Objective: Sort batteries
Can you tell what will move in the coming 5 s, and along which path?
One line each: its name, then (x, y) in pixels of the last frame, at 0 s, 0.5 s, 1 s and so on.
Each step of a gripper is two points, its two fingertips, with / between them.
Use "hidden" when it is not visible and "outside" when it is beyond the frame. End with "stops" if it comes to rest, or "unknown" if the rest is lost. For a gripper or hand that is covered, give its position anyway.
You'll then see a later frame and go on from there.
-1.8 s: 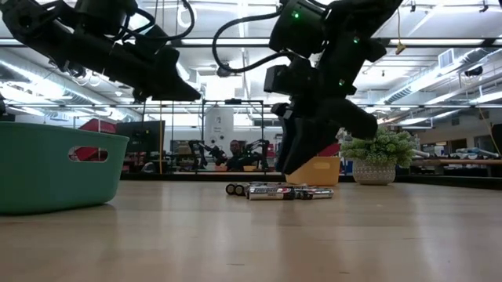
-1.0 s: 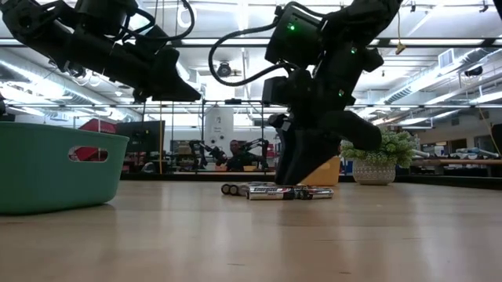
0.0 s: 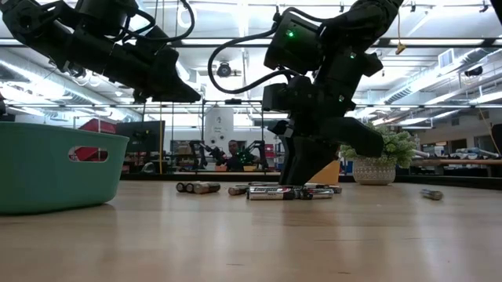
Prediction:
black and copper battery: (189, 187) (179, 186) (174, 186) (180, 186) stops
black and copper battery: (199, 187) (188, 187) stops
black and copper battery: (207, 188) (200, 187) (194, 187) stops
black and copper battery: (285, 189) (283, 140) (302, 130) hidden hidden hidden hidden hidden hidden hidden hidden
silver battery: (431, 194) (491, 195) hidden hidden hidden hidden hidden hidden hidden hidden hidden
silver battery: (329, 190) (336, 188) (345, 187) (353, 186) (361, 185) (368, 185) (374, 184) (379, 183) stops
robot's left gripper: (195, 100)/(200, 98) (196, 100)/(200, 97) (196, 100)/(200, 98) (196, 101)/(200, 99) (193, 112)/(197, 109) (190, 121)/(192, 118) stops
robot's right gripper: (289, 198)/(287, 197) (285, 140)/(284, 140) (302, 135)/(304, 135) (301, 136)/(305, 137) (328, 95)/(329, 98) (408, 92)/(408, 95) (384, 93)/(384, 94) (320, 85)/(320, 85) (283, 93)/(283, 93) (263, 132)/(263, 132) (263, 144)/(263, 144)

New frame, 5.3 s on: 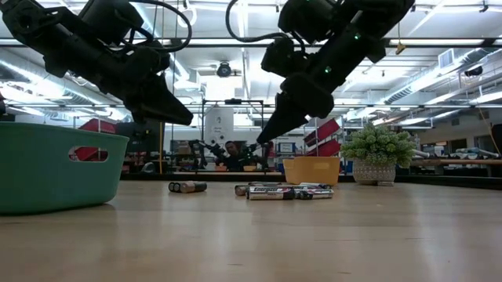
black and copper battery: (194, 187) (194, 187) (194, 187) (194, 187) (194, 187) (194, 187) (199, 188) (201, 188) (201, 188) (205, 188) (233, 141)
robot's left gripper: (190, 122)/(191, 118) (174, 143)/(175, 140) (177, 142)/(178, 138) (169, 151)/(170, 149) (170, 164)/(171, 162) (173, 168)/(174, 167) (173, 169)/(174, 168) (171, 174)/(172, 174) (168, 177)/(168, 174) (170, 175)/(170, 173) (172, 174)/(171, 171)
robot's right gripper: (260, 141)/(260, 141) (234, 110)/(235, 110) (215, 107)/(216, 108) (192, 159)/(194, 157) (197, 169)/(199, 166) (197, 170)/(198, 165) (197, 189)/(198, 183) (202, 193)/(202, 188) (202, 192)/(202, 191) (202, 190)/(202, 189) (225, 136)/(225, 136)

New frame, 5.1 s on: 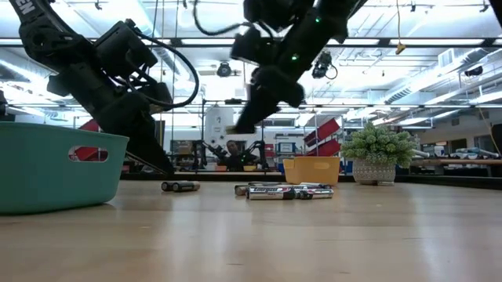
robot's left gripper: (172, 174)/(171, 171) (175, 170)/(175, 168) (180, 166)/(180, 164) (181, 164)/(181, 161) (185, 160)/(186, 156) (190, 155)/(190, 151) (198, 144)/(198, 139) (202, 138)/(202, 133) stops
robot's right gripper: (240, 130)/(240, 130) (293, 129)/(293, 129) (305, 142)/(308, 141) (292, 124)/(295, 123) (292, 99)/(293, 101) (310, 106)/(311, 107) (365, 130)/(363, 129) (466, 136)/(464, 134) (304, 84)/(303, 87) (254, 127)/(252, 125) (271, 181)/(265, 176)

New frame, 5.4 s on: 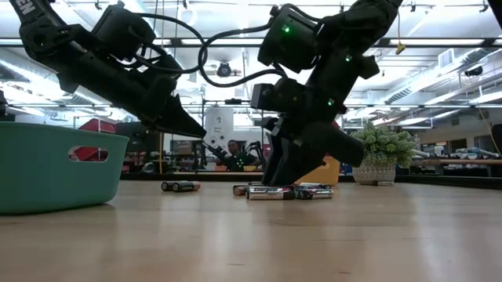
black and copper battery: (265, 190) (265, 190) (263, 170) (290, 130) (303, 148) hidden hidden hidden hidden hidden hidden
robot's left gripper: (202, 135)/(205, 134) (202, 135)/(204, 134) (202, 136)/(204, 135) (201, 137)/(203, 136) (201, 137)/(203, 136) (201, 137)/(203, 136) (190, 154)/(192, 152) (173, 172)/(175, 171) (170, 176)/(171, 173) (169, 175)/(168, 174) (171, 181)/(167, 183)
robot's right gripper: (273, 194)/(267, 188) (272, 193)/(270, 192) (267, 173)/(266, 172) (290, 120)/(290, 120) (305, 151)/(306, 151) (302, 152)/(305, 152) (299, 151)/(302, 151) (286, 145)/(289, 145) (277, 139)/(280, 140) stops

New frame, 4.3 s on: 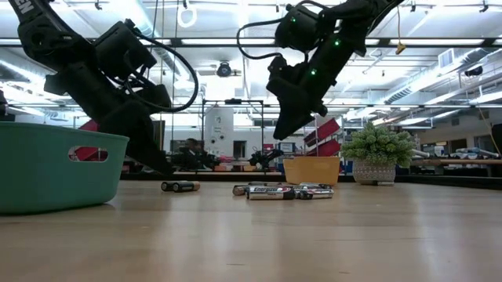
black and copper battery: (174, 186) (174, 186) (176, 186) (182, 186) (185, 176) (191, 153) (215, 82) (226, 35) (226, 8) (227, 9) (270, 85)
black and copper battery: (186, 186) (186, 186) (186, 186) (191, 187) (194, 187) stops
robot's left gripper: (170, 175)/(169, 174) (170, 175)/(169, 174) (173, 191)/(170, 194) (169, 197)/(169, 199) (174, 193)/(174, 193) (193, 156)/(193, 156) (219, 71)/(218, 70) (221, 44)/(221, 42) (228, 7)/(227, 5) (231, 22)/(230, 16) (227, 75)/(228, 70)
robot's right gripper: (276, 138)/(279, 138) (274, 137)/(278, 137) (272, 134)/(275, 135) (267, 131)/(270, 132) (256, 117)/(259, 118) (239, 80)/(240, 82) (240, 60)/(243, 63) (237, 20)/(241, 29) outside/(231, 1) outside (266, 95)/(268, 96)

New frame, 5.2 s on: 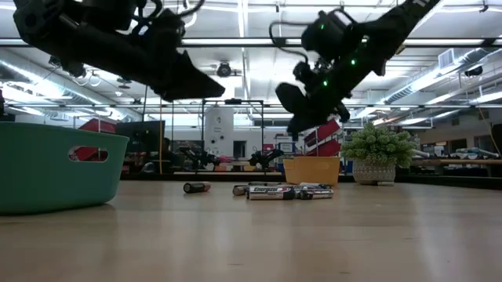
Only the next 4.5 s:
black and copper battery: (197, 187) (197, 187) (197, 187) (197, 187) (197, 187) (197, 187) (198, 187) (199, 187) (204, 171) (224, 85)
robot's left gripper: (221, 94)/(223, 91) (217, 102)/(220, 99) (188, 150)/(191, 148) (188, 151)/(192, 146) (190, 165)/(196, 159) (193, 178)/(197, 177) (190, 192)/(195, 193) (192, 201)/(194, 203) (197, 179)/(198, 179) (228, 83)/(228, 82)
robot's right gripper: (290, 132)/(292, 133) (298, 145)/(303, 147) (277, 112)/(283, 115) (277, 92)/(283, 94) (279, 93)/(285, 95) (280, 94)/(286, 97) (280, 95)/(286, 97) (280, 95)/(286, 97) (275, 87)/(281, 89) (260, 45)/(263, 49)

